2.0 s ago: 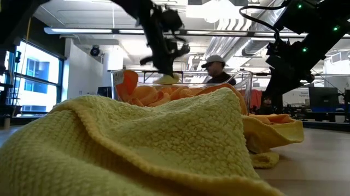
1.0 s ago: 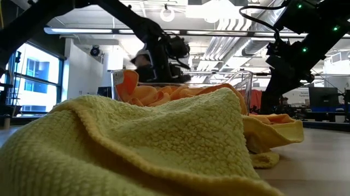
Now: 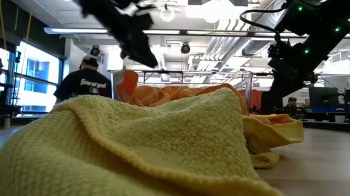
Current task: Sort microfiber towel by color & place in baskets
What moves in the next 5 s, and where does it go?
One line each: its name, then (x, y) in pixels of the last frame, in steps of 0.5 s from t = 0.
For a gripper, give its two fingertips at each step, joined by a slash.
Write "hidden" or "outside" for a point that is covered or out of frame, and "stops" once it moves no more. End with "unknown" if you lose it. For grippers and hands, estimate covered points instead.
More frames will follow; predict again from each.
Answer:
yellow microfiber towel: (141, 146) (141, 146) (141, 146) (141, 146) (141, 148) (141, 150) (140, 131) (151, 87) (175, 62) (191, 55) (190, 79)
robot's left gripper: (157, 68)/(159, 67) (118, 55)/(117, 52) (108, 60)/(107, 57) (108, 58)/(106, 56) (108, 58)/(106, 56) (107, 60)/(105, 58) (107, 60)/(105, 58) (107, 60)/(105, 58) (107, 61)/(104, 59) (104, 66)/(101, 64) (104, 66)/(101, 64)
robot's right gripper: (268, 99)/(274, 100) (265, 97)/(271, 98) (252, 70)/(254, 79) outside/(203, 12) (188, 64)/(178, 70) (204, 162)/(193, 152) (200, 154)/(199, 153) (177, 47)/(177, 47) (182, 9)/(182, 9) (205, 46)/(205, 46) (190, 79)/(190, 79)

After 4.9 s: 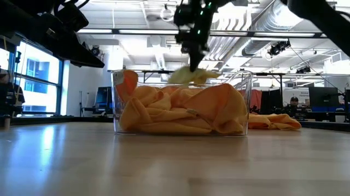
robot's left gripper: (104, 66)/(101, 64) (101, 70)/(99, 68) (101, 70)/(99, 69) (99, 73)/(97, 71) (99, 73)/(97, 71) (99, 73)/(97, 72) (99, 74)/(96, 73) (99, 74)/(97, 73) (99, 74)/(97, 72) (99, 74)/(97, 72) (95, 79)/(93, 77)
robot's right gripper: (192, 71)/(192, 71) (177, 107)/(177, 107) (174, 114)/(176, 114) (171, 91)/(175, 92) (179, 114)/(184, 114) (178, 106)/(183, 106) (185, 74)/(190, 76) (233, 58)/(237, 63) (282, 65)/(287, 69) (276, 76)/(284, 77) (257, 106)/(271, 104)

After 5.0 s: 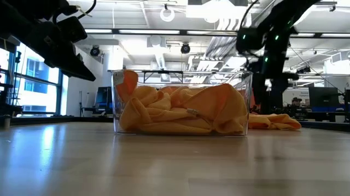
orange microfiber towel: (270, 122) (269, 122) (288, 112) (252, 66) (223, 63) (204, 87) (201, 97) (204, 90) (203, 91) (205, 96) (207, 98)
robot's right gripper: (257, 106)/(271, 104) (270, 136)/(281, 134) (290, 113)/(291, 113) (264, 65)/(264, 65) (215, 57)/(215, 57) (210, 100)/(210, 100) (206, 116)/(208, 116) (210, 83)/(214, 86) (185, 76)/(190, 81) (190, 114)/(195, 114) (190, 90)/(195, 92)

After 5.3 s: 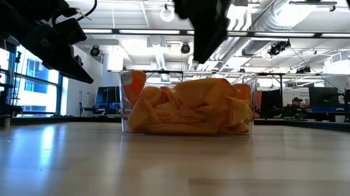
yellow microfiber towel: hidden hidden hidden hidden hidden hidden (223, 47) (182, 69) hidden hidden hidden
robot's right gripper: (196, 63)/(201, 66) (278, 36)/(285, 45) outside outside outside (309, 62)/(309, 62) (223, 29)/(223, 30) (188, 55)/(188, 55) (181, 106)/(181, 106) (179, 110)/(182, 111) (181, 85)/(188, 88)

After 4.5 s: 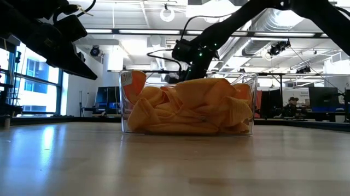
robot's left gripper: (97, 78)/(95, 77) (96, 78)/(94, 77) (96, 78)/(94, 77) (97, 78)/(94, 77) (97, 78)/(95, 77) (100, 73)/(98, 72) (104, 68)/(102, 67) (95, 52)/(95, 52) (87, 43)/(87, 43) stops
robot's right gripper: (179, 110)/(182, 111) (181, 85)/(188, 88) (169, 73)/(176, 77) (167, 109)/(174, 112) (167, 91)/(174, 95) (181, 75)/(187, 77) (206, 64)/(207, 64) (242, 68)/(242, 68) (242, 67)/(242, 67) (243, 69)/(243, 69) (252, 89)/(252, 89)

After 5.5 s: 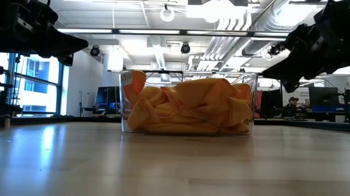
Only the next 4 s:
robot's right gripper: (262, 75)/(262, 75) (274, 54)/(274, 54) (278, 47)/(278, 47) stops

